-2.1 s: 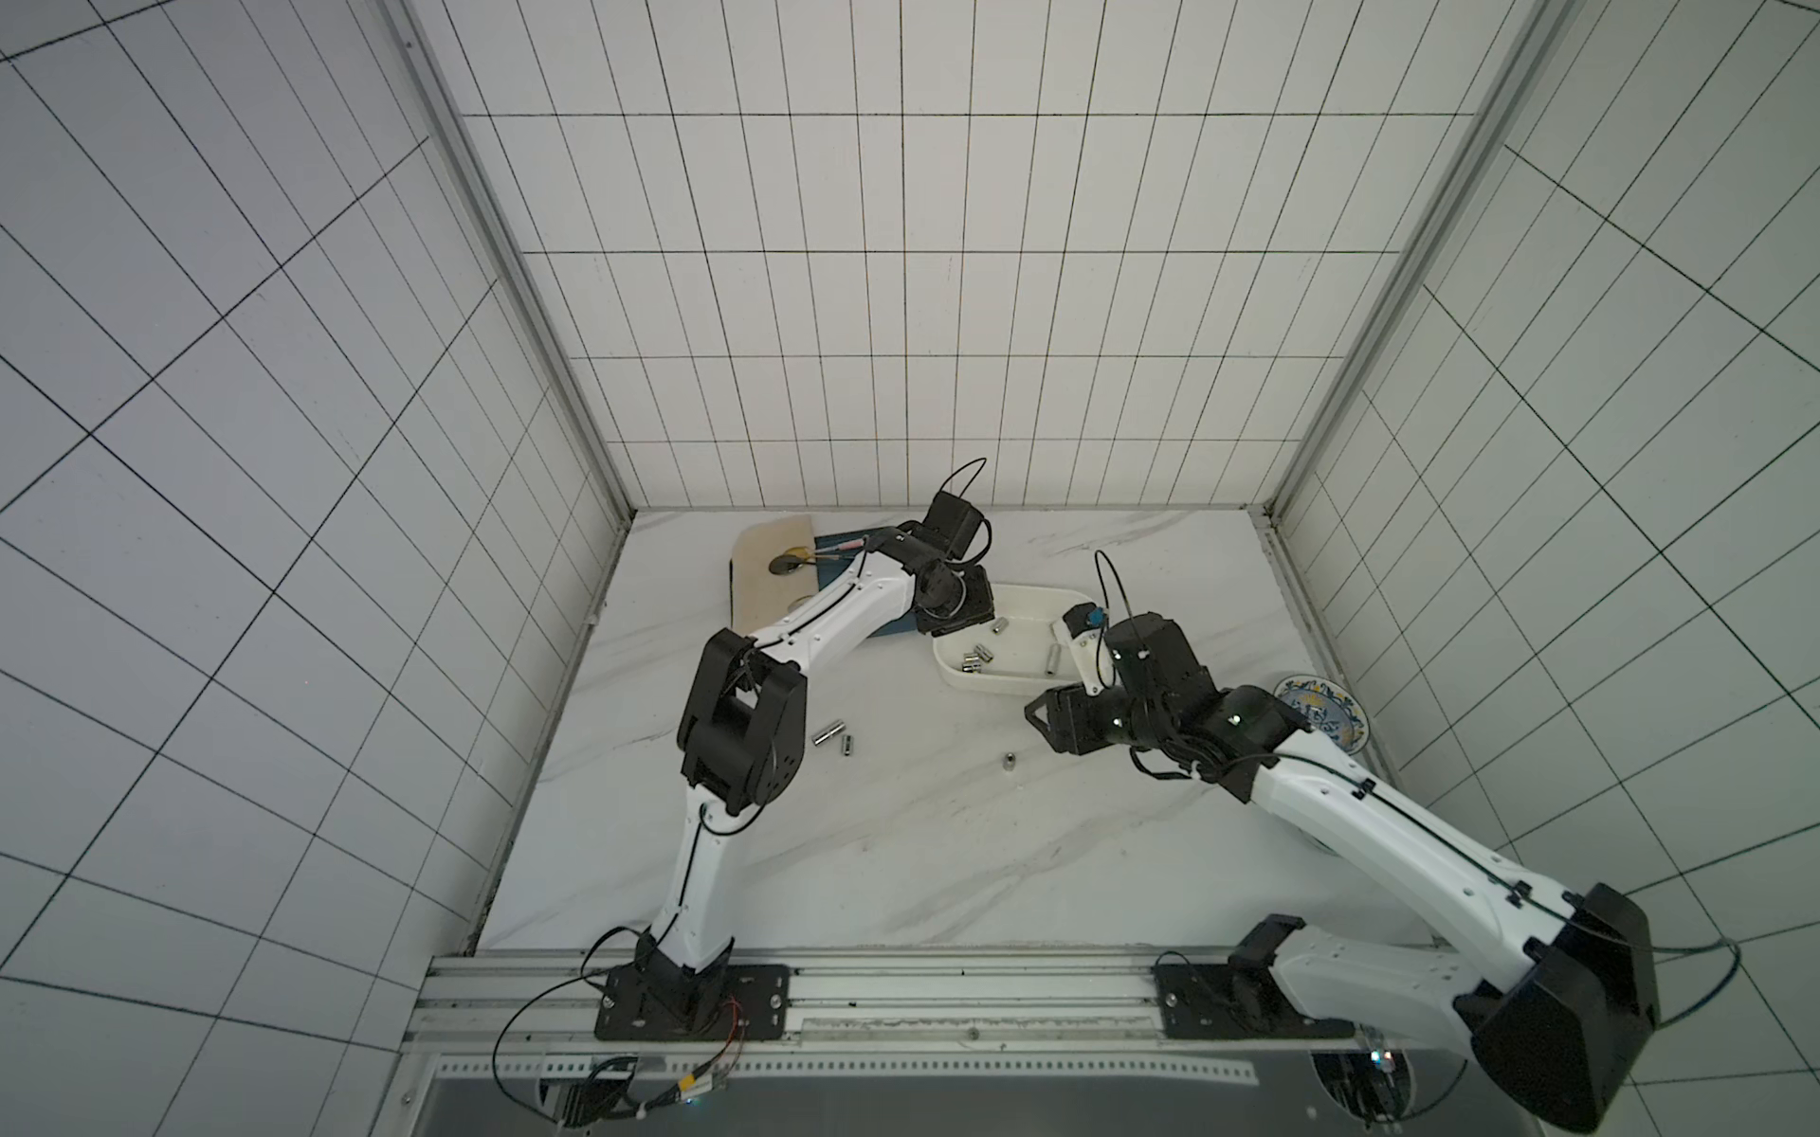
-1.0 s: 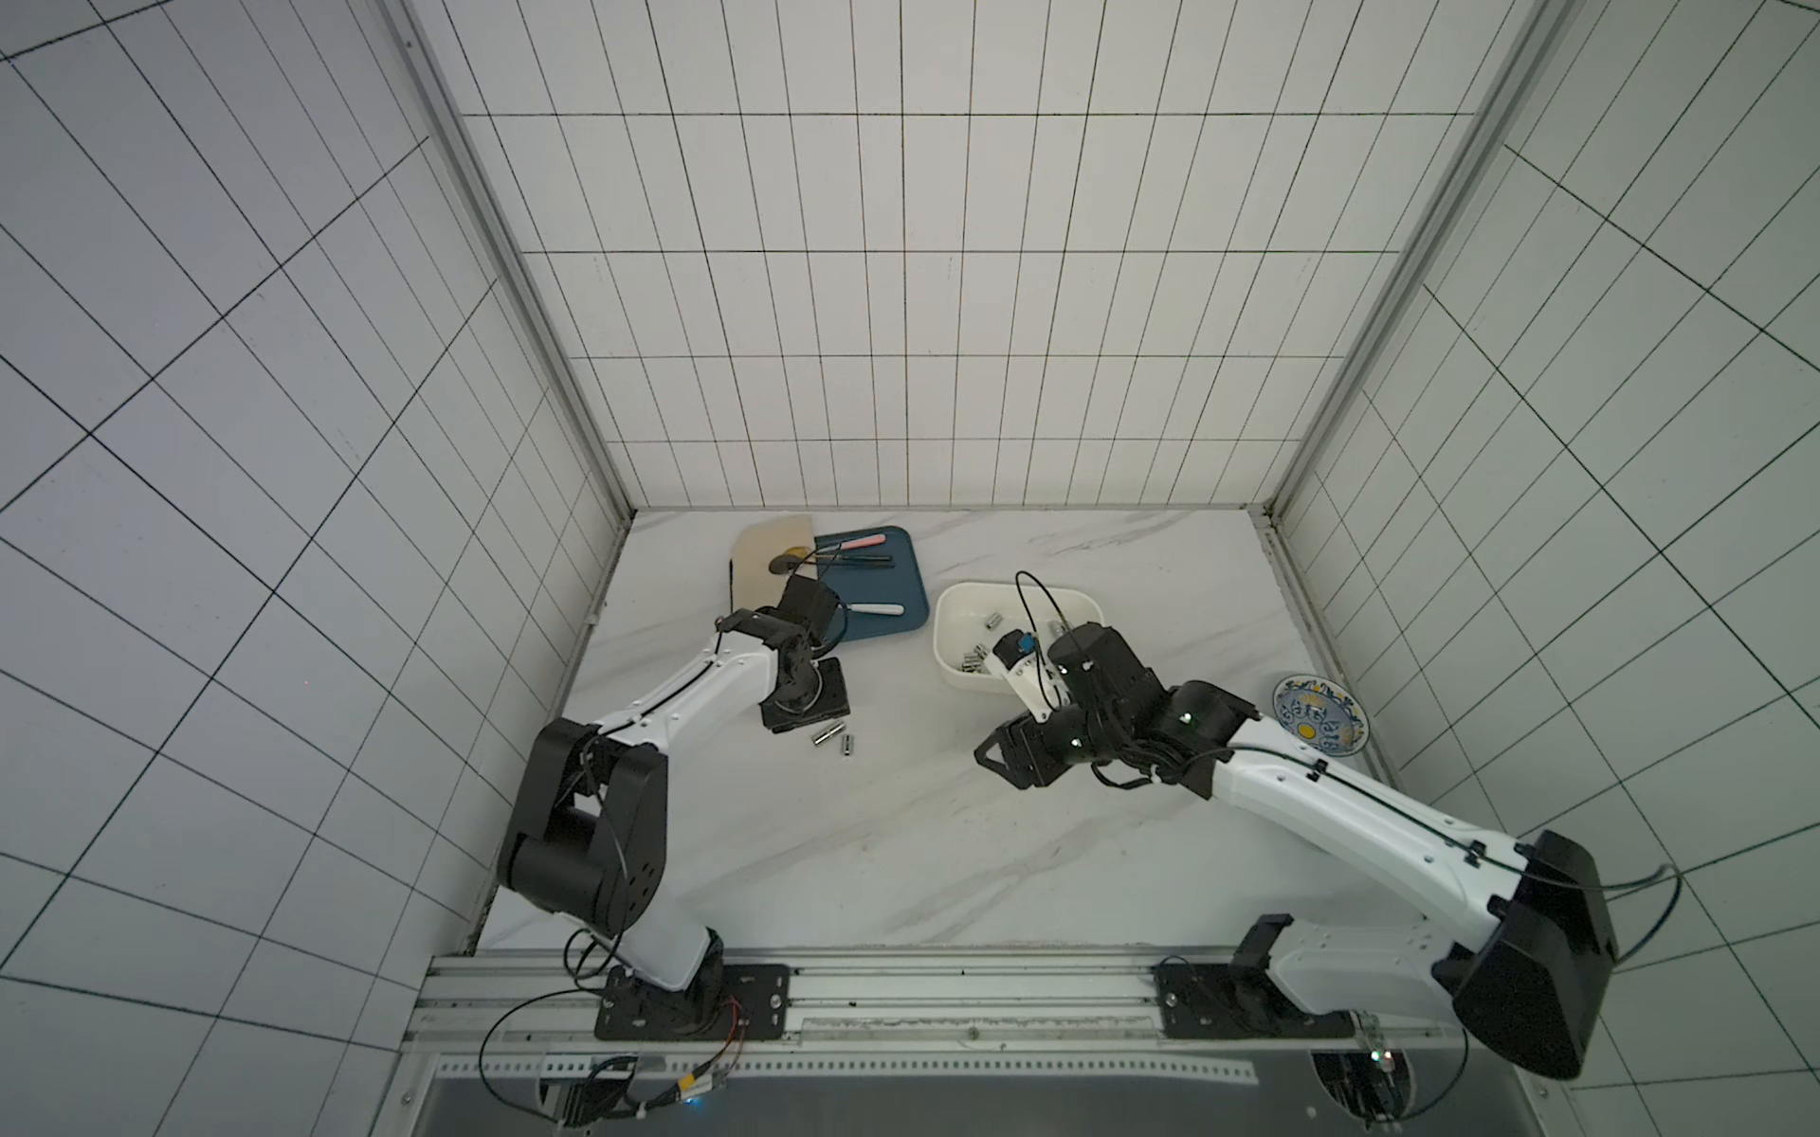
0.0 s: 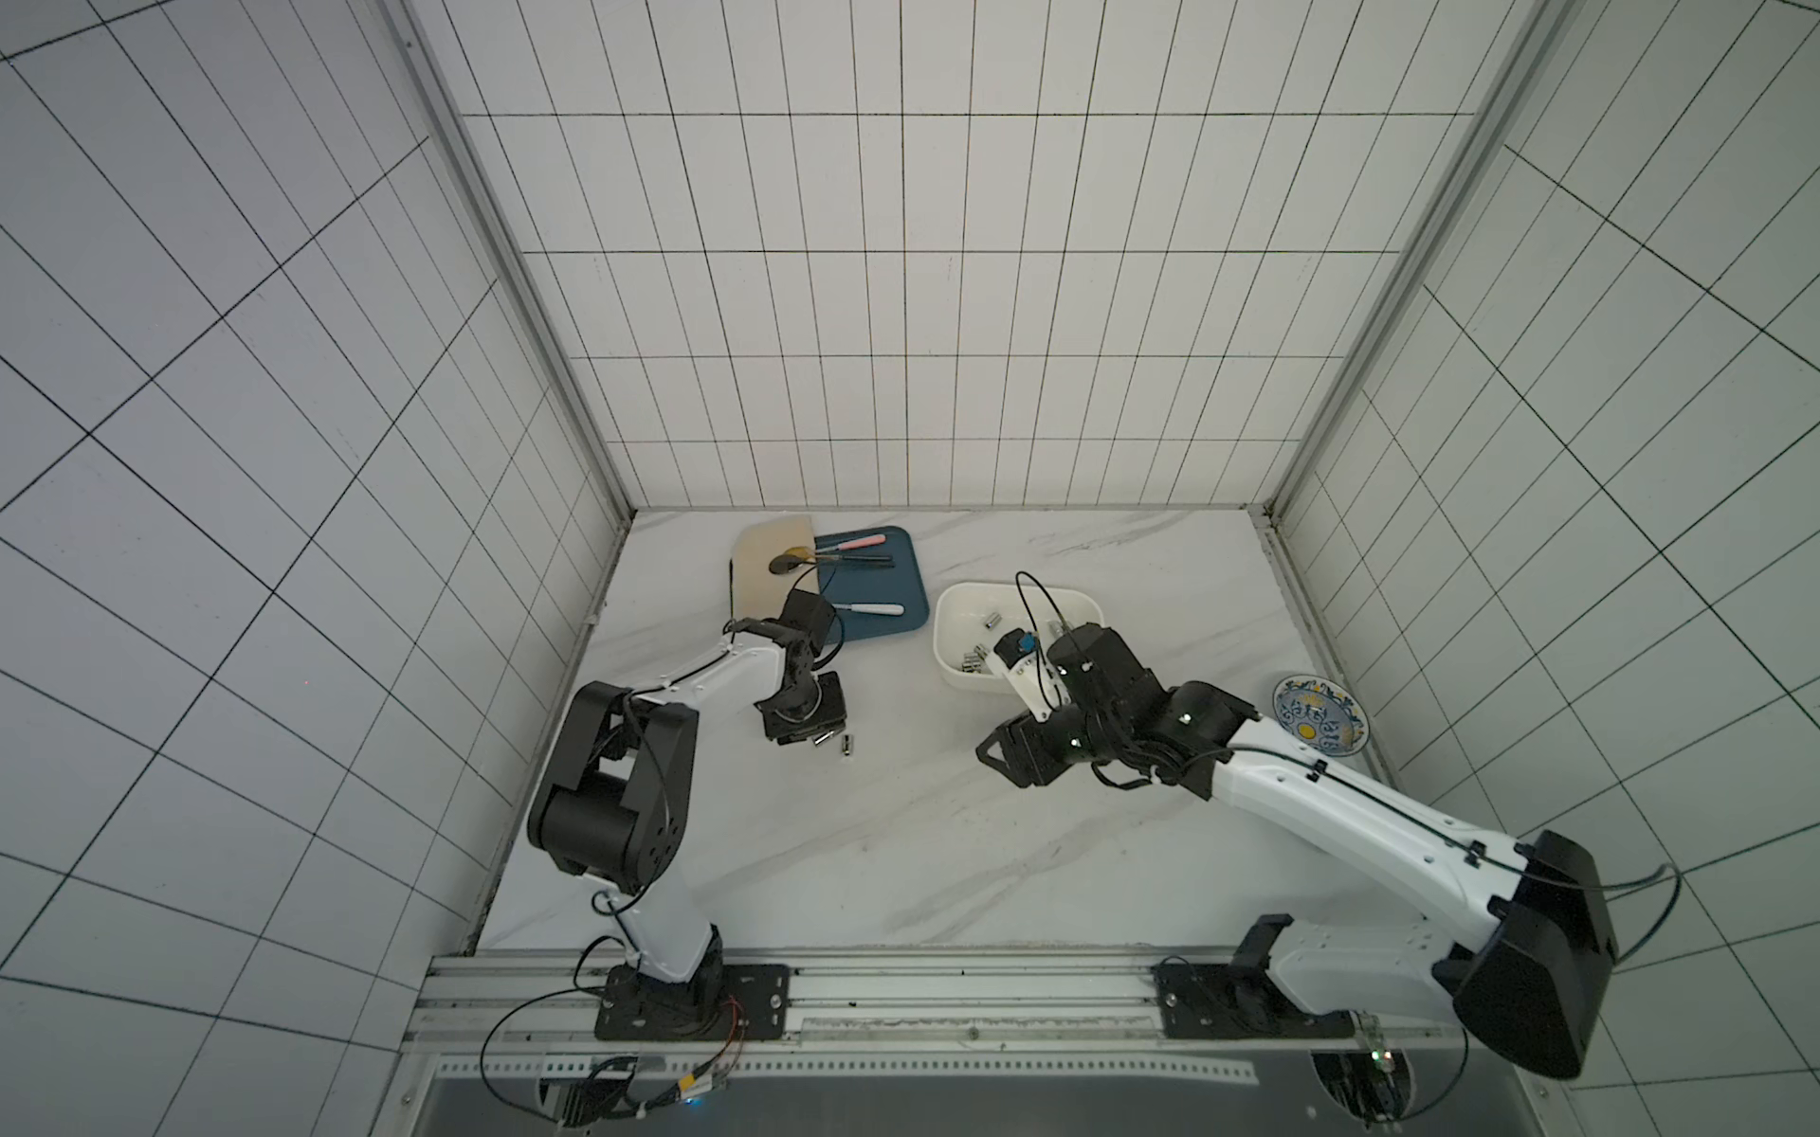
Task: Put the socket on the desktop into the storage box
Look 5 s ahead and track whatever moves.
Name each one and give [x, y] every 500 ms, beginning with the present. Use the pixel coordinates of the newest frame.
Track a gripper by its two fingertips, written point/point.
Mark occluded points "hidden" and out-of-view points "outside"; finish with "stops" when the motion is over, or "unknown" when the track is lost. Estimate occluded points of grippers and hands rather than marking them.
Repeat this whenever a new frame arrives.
long silver socket: [828, 733] [828, 733] [828, 733] [830, 733] [837, 735] [832, 738] [826, 742] [825, 735] [857, 683] [912, 645] [957, 626]
short silver socket: [847, 745] [847, 745] [847, 745] [847, 745] [858, 749] [879, 759] [898, 769] [907, 776] [902, 771] [893, 768] [887, 763]
robot's left gripper: [806, 736]/[835, 727] [810, 739]/[836, 731] [810, 735]/[836, 727] [811, 733]/[840, 724] [817, 737]/[848, 729] [821, 735]/[835, 732] [823, 737]/[833, 735] [819, 729]/[830, 726] [850, 674]/[860, 671] [909, 635]/[919, 633] [959, 618]/[969, 615]
robot's right gripper: [977, 755]/[1009, 735] [978, 754]/[1010, 733] [979, 753]/[1011, 732] [978, 751]/[1010, 731] [978, 751]/[1010, 731] [978, 751]/[1010, 731] [976, 751]/[1009, 732] [978, 758]/[1011, 739] [982, 753]/[1015, 736] [1001, 733]/[1035, 719] [1034, 704]/[1070, 696]

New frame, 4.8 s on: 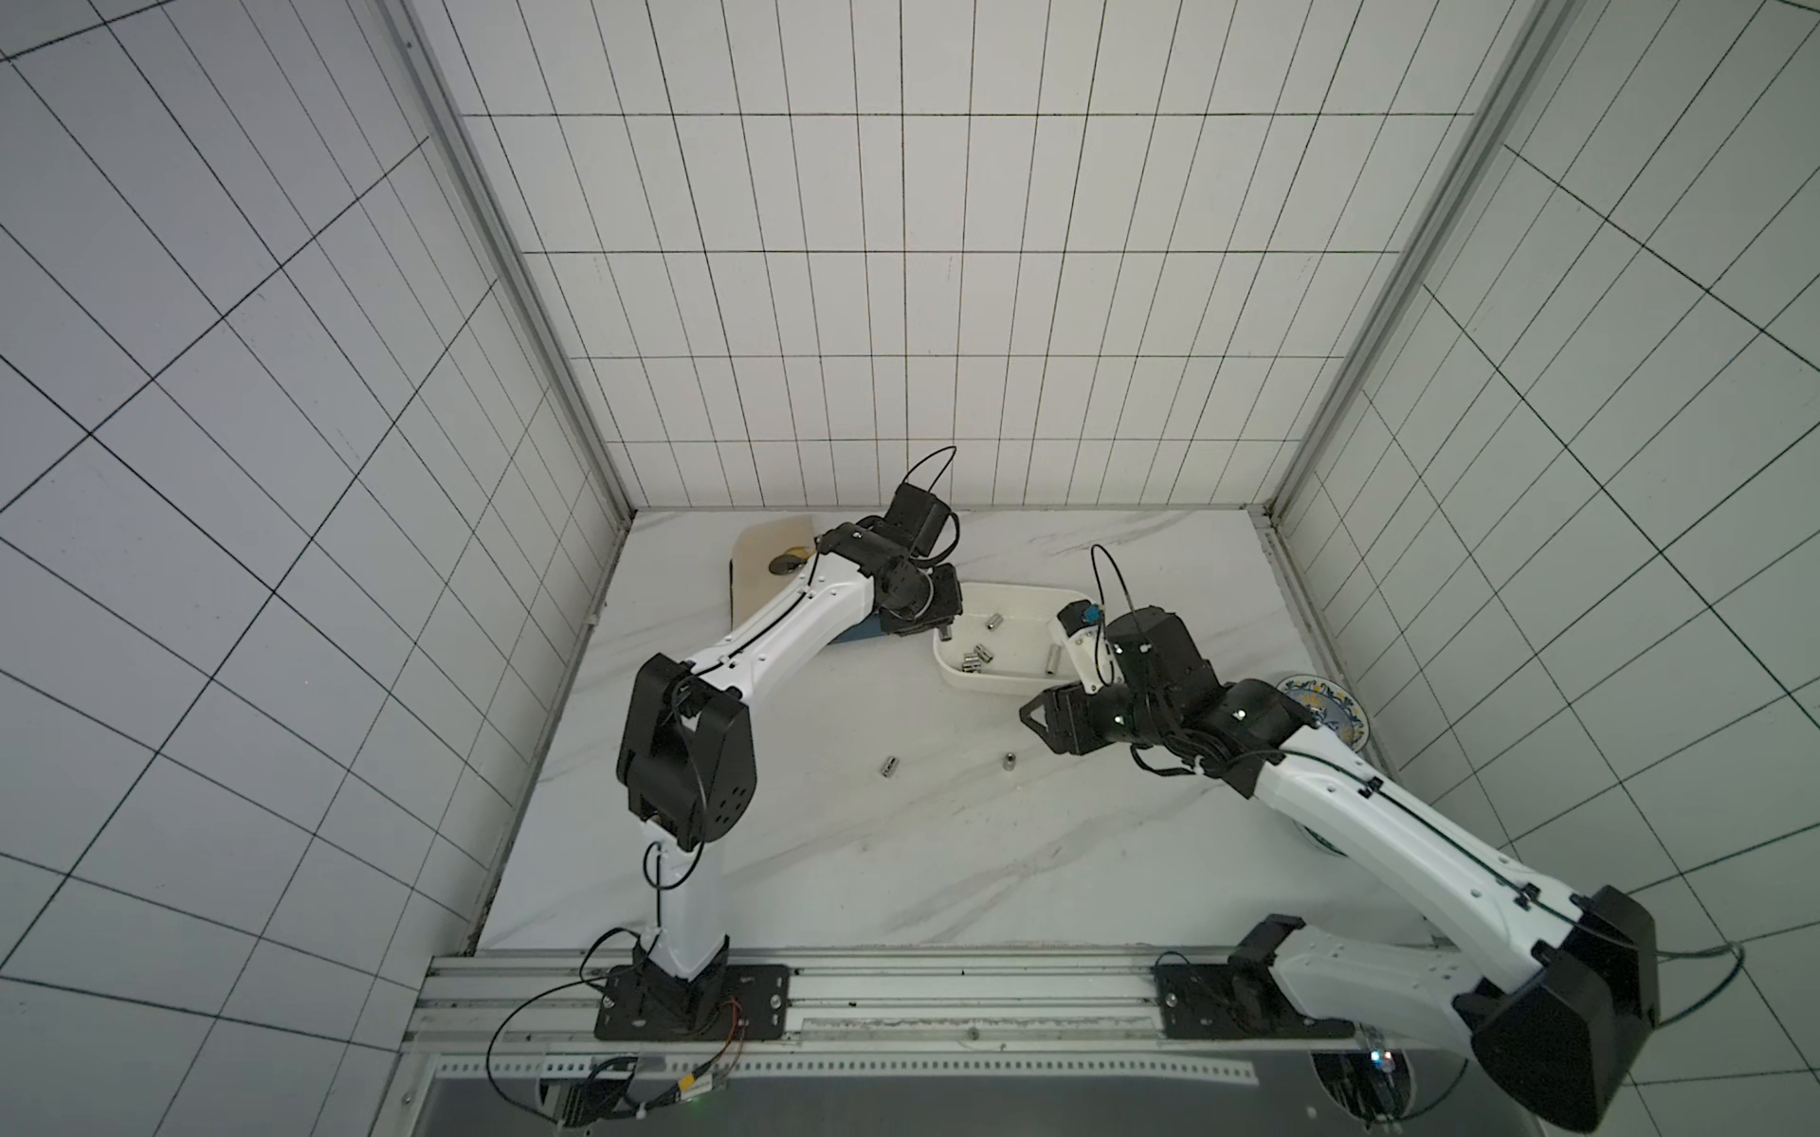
short silver socket: [890, 765] [881, 760] [871, 755] [860, 749] [849, 742] [835, 736] [818, 727] [801, 718] [792, 715] [785, 714] hidden
robot's left gripper: [941, 619]/[951, 617] [978, 618]/[987, 615] [980, 630]/[990, 628] [974, 632]/[992, 628] [967, 626]/[991, 621] [900, 638]/[935, 630] [825, 662]/[859, 651] [797, 692]/[830, 679] [780, 702]/[812, 688] [781, 710]/[809, 698] [781, 722]/[804, 712]

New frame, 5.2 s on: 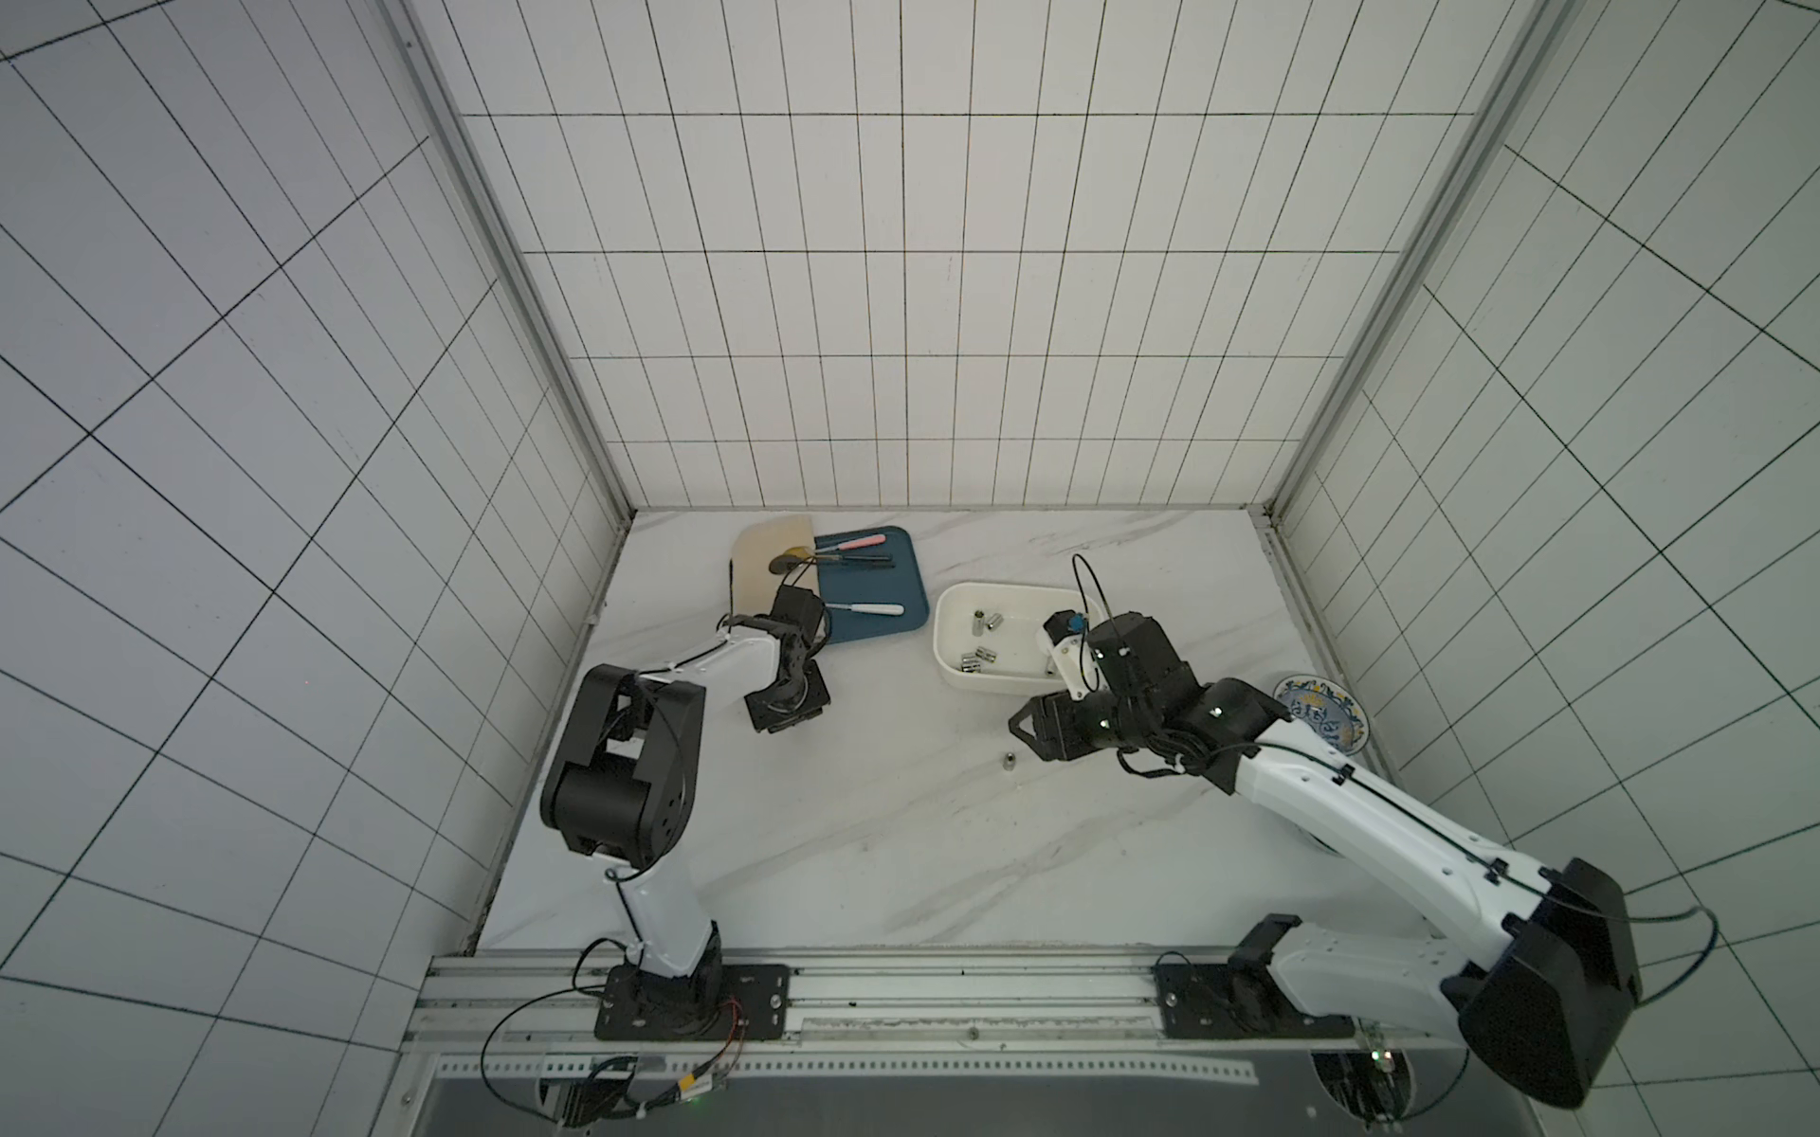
robot's left gripper: [786, 722]/[805, 715] [794, 722]/[803, 719] [821, 699]/[830, 696] [863, 673]/[871, 670] [916, 644]/[924, 641] [959, 623]/[967, 620] [990, 624]/[998, 622] [1012, 634]/[1020, 632] [1010, 651]/[1024, 648] [1001, 647]/[1022, 643] [955, 648]/[981, 642]
robot's right gripper: [1009, 727]/[1044, 717] [1009, 727]/[1044, 717] [1010, 725]/[1045, 715] [1004, 728]/[1037, 717] [1026, 707]/[1059, 699] [1047, 696]/[1081, 692] [1067, 684]/[1101, 686] [1076, 693]/[1111, 696] [1077, 696]/[1112, 700] stops

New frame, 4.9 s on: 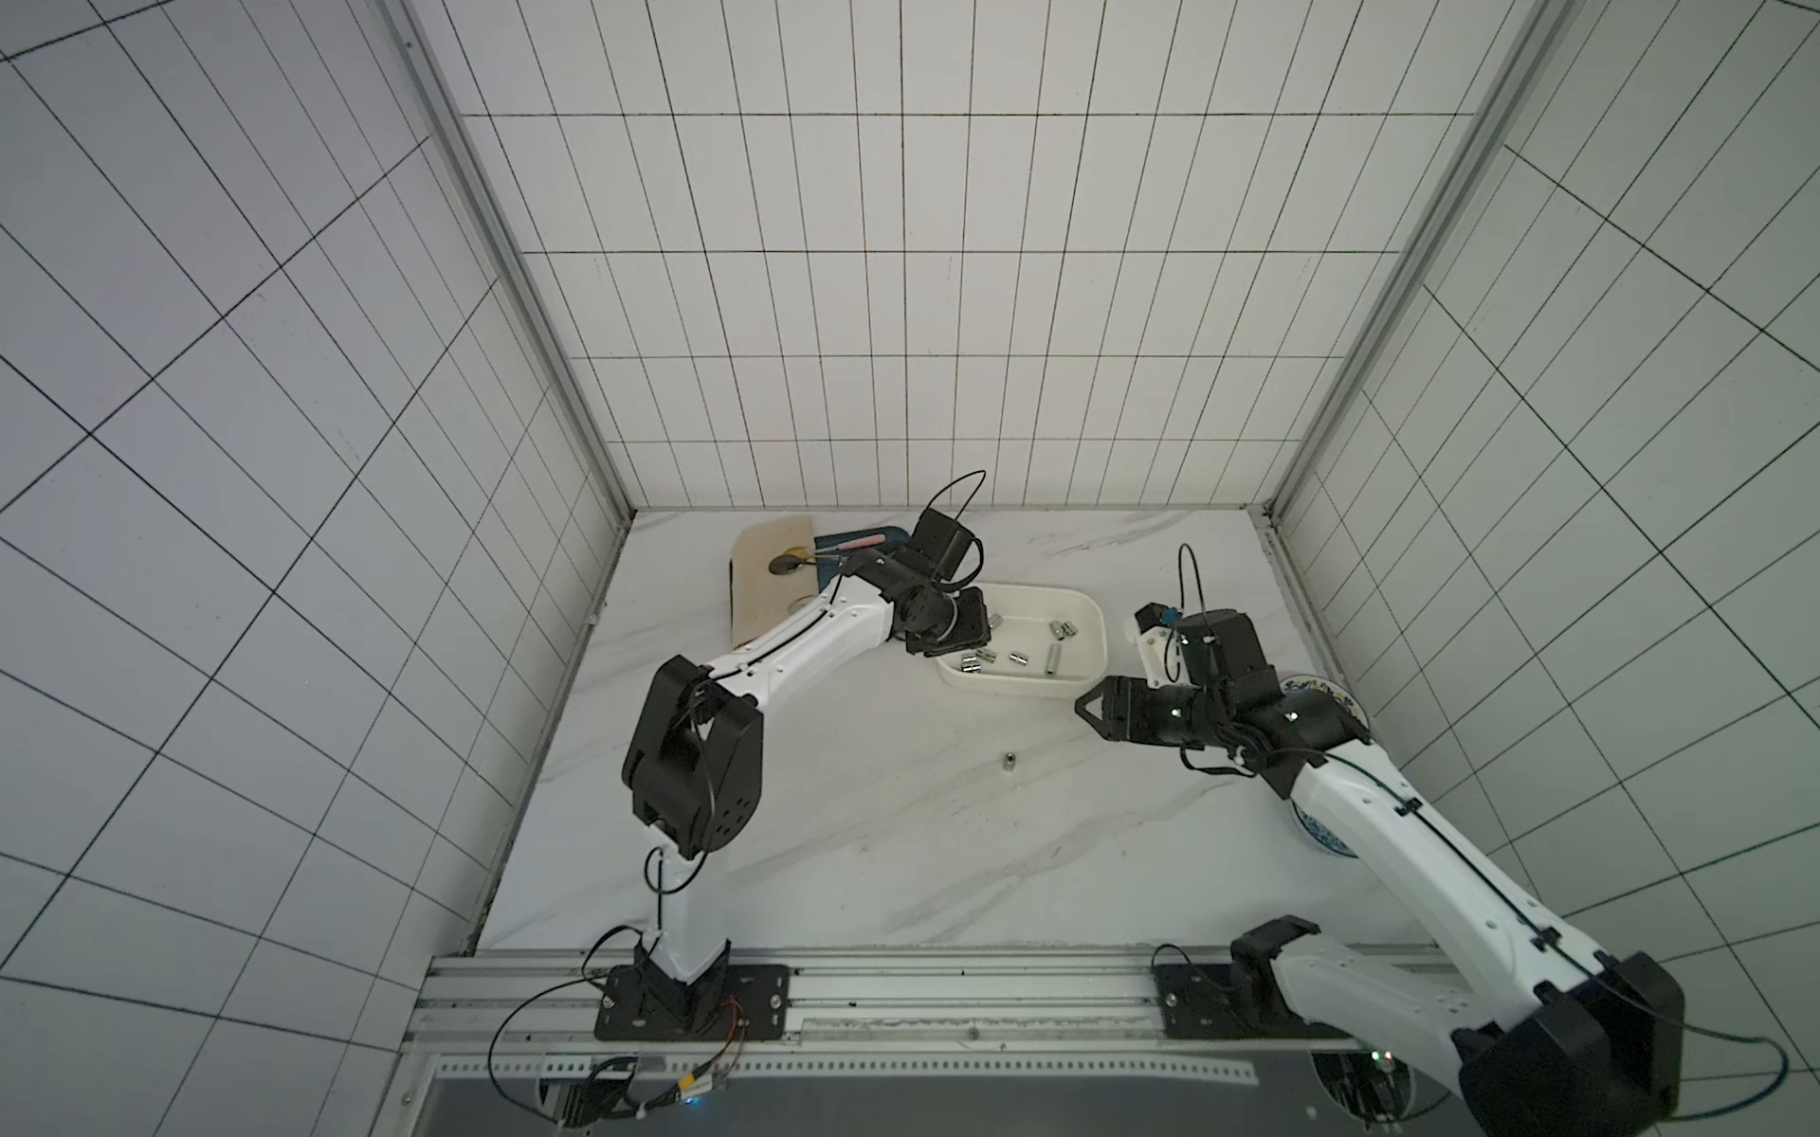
robot's left gripper: [964, 641]/[989, 636] [897, 696]/[925, 689] [871, 744]/[899, 736] [866, 758]/[893, 748] [867, 758]/[894, 748] [867, 761]/[893, 752] [867, 762]/[893, 752] [869, 761]/[894, 751] [876, 752]/[900, 742] [891, 716]/[915, 706] [888, 709]/[912, 699]
robot's right gripper: [1077, 706]/[1112, 710] [1048, 723]/[1084, 724] [1028, 730]/[1066, 728] [1015, 738]/[1049, 734] [1004, 749]/[1036, 744] [998, 756]/[1026, 751] [999, 767]/[1022, 763] [1005, 766]/[1016, 764] [1003, 731]/[1014, 729] [1021, 658]/[1032, 658] [1040, 625]/[1050, 626]

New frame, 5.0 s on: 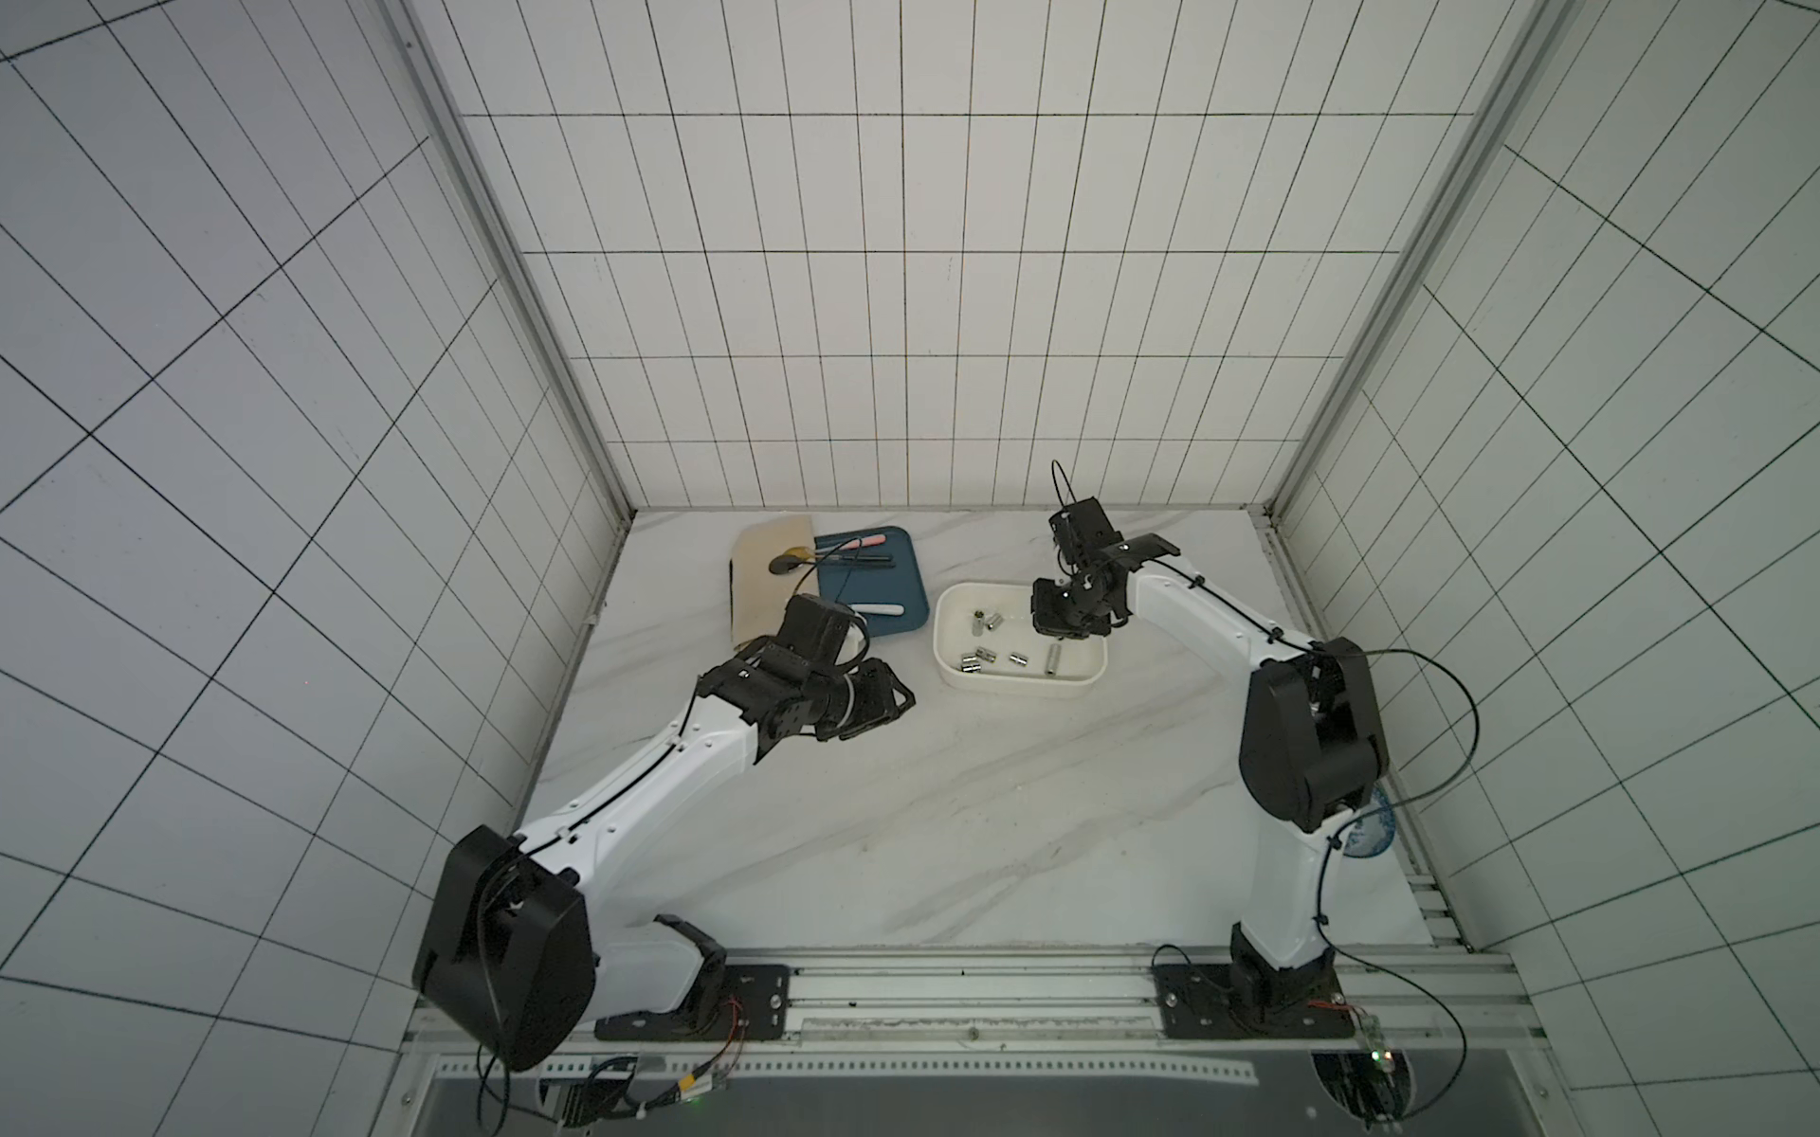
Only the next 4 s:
robot's left gripper: [888, 709]/[912, 699] [896, 706]/[920, 695] [897, 705]/[920, 694] [884, 689]/[912, 675] [821, 624]/[881, 596] [699, 592]/[773, 570] [629, 654]/[696, 624] [650, 648]/[714, 622] [663, 662]/[728, 639]
robot's right gripper: [1040, 625]/[1050, 626] [1042, 631]/[1053, 634] [1034, 629]/[1057, 635] [1049, 603]/[1080, 610] [1057, 586]/[1122, 597] [1160, 566]/[1238, 577] [1202, 615]/[1277, 630] [1212, 621]/[1287, 637] [1213, 641]/[1285, 660]

